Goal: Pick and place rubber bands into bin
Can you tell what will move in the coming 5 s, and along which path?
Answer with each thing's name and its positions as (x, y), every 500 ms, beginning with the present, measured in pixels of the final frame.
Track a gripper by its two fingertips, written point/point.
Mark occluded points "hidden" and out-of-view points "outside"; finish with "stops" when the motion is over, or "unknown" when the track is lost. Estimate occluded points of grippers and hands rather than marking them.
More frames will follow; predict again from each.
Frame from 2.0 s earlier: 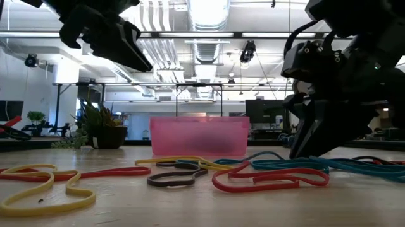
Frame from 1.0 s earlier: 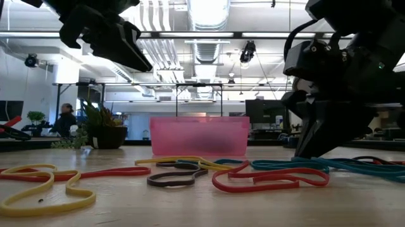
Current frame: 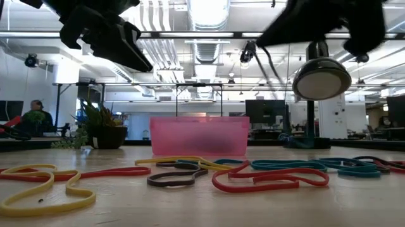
teal rubber band: (277, 85) (239, 94) (208, 101) hidden hidden hidden hidden hidden hidden hidden hidden
yellow rubber band: (187, 162) (187, 162) (187, 162) (187, 162) (187, 162) (187, 162) (187, 162) (187, 162) (187, 162) (186, 162) (182, 151)
robot's left gripper: (150, 68)/(147, 69) (149, 70)/(146, 71) (149, 71)/(146, 71) (149, 71)/(146, 72) (149, 71)/(146, 72) (141, 90)/(135, 90) (153, 132)/(144, 136) (166, 144)/(160, 148) (170, 161)/(164, 165) (164, 165)/(164, 165) (162, 136)/(162, 136)
robot's right gripper: (257, 44)/(257, 44) (224, 35)/(224, 34) (213, 72)/(213, 72) (211, 83)/(211, 82) (212, 85)/(213, 86) (241, 91)/(237, 94) (270, 78)/(264, 82) (289, 75)/(282, 78) (294, 73)/(287, 76) (295, 75)/(288, 77) (298, 82)/(292, 84)

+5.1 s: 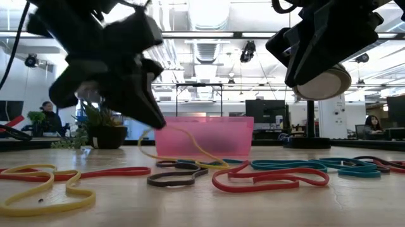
yellow rubber band: (181, 149) (182, 118) (192, 88) (196, 104) hidden hidden hidden hidden hidden hidden hidden
teal rubber band: (347, 167) (347, 167) (347, 167) (347, 167) (347, 167) (347, 167) (347, 167) (347, 167) (347, 167) (347, 167) (339, 161)
robot's left gripper: (163, 126)/(163, 126) (178, 72)/(178, 72) (188, 55)/(188, 55) (192, 77)/(192, 77) (193, 93)/(194, 95) (182, 94)/(183, 97) (169, 88)/(169, 90) stops
robot's right gripper: (296, 83)/(290, 85) (297, 85)/(291, 87) (295, 88)/(289, 89) (295, 88)/(289, 89) (296, 90)/(290, 91) (329, 133)/(325, 133) (329, 143)/(325, 143) (327, 148)/(325, 147) (325, 160)/(321, 159) (338, 166)/(335, 164) (322, 152)/(322, 152)

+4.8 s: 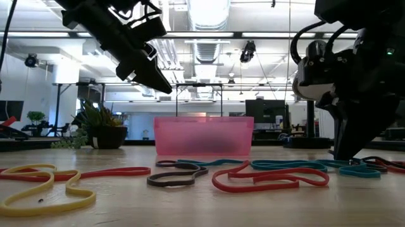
teal rubber band: (348, 167) (325, 151) (269, 111) (224, 81) (217, 107) hidden hidden hidden hidden hidden hidden
robot's left gripper: (169, 88)/(169, 91) (169, 88)/(169, 91) (163, 95)/(163, 97) (159, 82)/(158, 84) (145, 75)/(144, 76) (145, 75)/(143, 77) (145, 75)/(143, 77) (144, 77)/(142, 79) stops
robot's right gripper: (342, 165)/(341, 164) (289, 121)/(289, 121) (239, 45)/(239, 45) (223, 50)/(223, 50) (215, 78)/(215, 78) (212, 92)/(213, 92) (231, 95)/(228, 96) (320, 116)/(314, 117) (371, 156)/(364, 154) (366, 152)/(358, 150) (365, 162)/(359, 160)

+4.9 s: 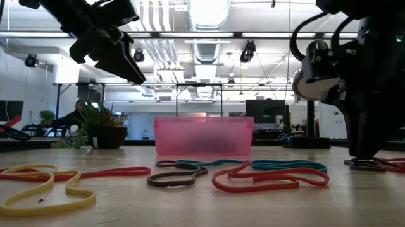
black rubber band: (370, 164) (368, 160) (344, 139) (290, 96) (264, 71) (273, 56) (281, 45) (296, 43) (326, 66) (320, 58) (315, 54)
red rubber band: (392, 165) (392, 165) (375, 161) (332, 151) (287, 136) (270, 125) (272, 115) (282, 114) (312, 137) (303, 124) (307, 129)
robot's left gripper: (143, 80)/(142, 81) (143, 80)/(142, 81) (143, 79)/(142, 81) (143, 80)/(142, 81) (142, 81)/(141, 83) (142, 82)/(141, 83) (143, 81)/(141, 83) (144, 81)/(142, 82) (144, 80)/(143, 82) (177, 36)/(172, 35) (229, 65)/(226, 65)
robot's right gripper: (363, 159)/(356, 157) (364, 163)/(364, 163) (334, 125)/(334, 125) (270, 56)/(270, 56) (248, 26)/(248, 26) (271, 16)/(271, 16) (282, 22)/(282, 22) outside (327, 6)/(327, 6) (312, 10)/(312, 10) (299, 3)/(299, 3)

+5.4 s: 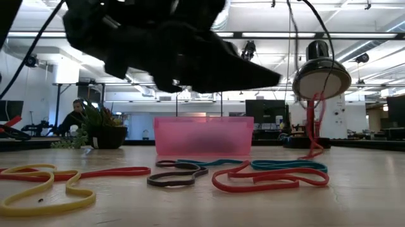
black rubber band: (311, 50) (309, 49) (304, 44) (303, 43) (298, 36) (291, 28) (287, 26) (280, 62) (238, 76) (212, 96) (210, 117)
red rubber band: (312, 127) (310, 128) (302, 124) (301, 124) (302, 131) (302, 141) (289, 163) stops
robot's left gripper: (278, 79)/(277, 80) (293, 92)/(296, 93) (284, 102)/(287, 104) (284, 101)/(288, 103) (286, 101)/(290, 102) (283, 113)/(283, 113) (256, 141)/(256, 141) (177, 110)/(177, 110) (132, 83)/(132, 83) (128, 87)/(128, 87) (128, 86)/(128, 86)
robot's right gripper: outside outside outside outside outside outside outside (274, 18)/(274, 17) (233, 38)/(233, 38) (210, 69)/(210, 69) (210, 90)/(211, 91)

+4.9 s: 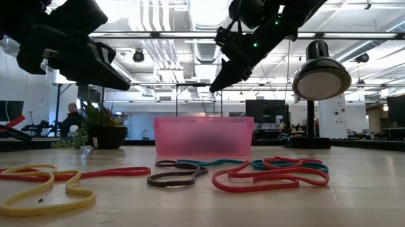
yellow rubber band: (47, 190) (47, 190) (47, 190) (47, 190) (47, 190) (47, 190) (47, 190) (47, 190) (51, 186) (56, 180) (60, 175)
robot's left gripper: (128, 87)/(128, 87) (108, 100)/(108, 100) (75, 133)/(75, 133) (62, 160)/(62, 160) (60, 159)/(60, 159) (65, 161)/(45, 160) (67, 169)/(48, 169) (74, 170)/(60, 171) (58, 174)/(55, 174) (84, 162)/(84, 162) (116, 129)/(116, 129)
robot's right gripper: (210, 90)/(211, 90) (207, 79)/(207, 81) (233, 67)/(228, 71) (269, 39)/(259, 47) (277, 48)/(269, 52) (282, 56)/(274, 60) (281, 55)/(274, 59) (292, 58)/(285, 62) (303, 58)/(295, 61) stops

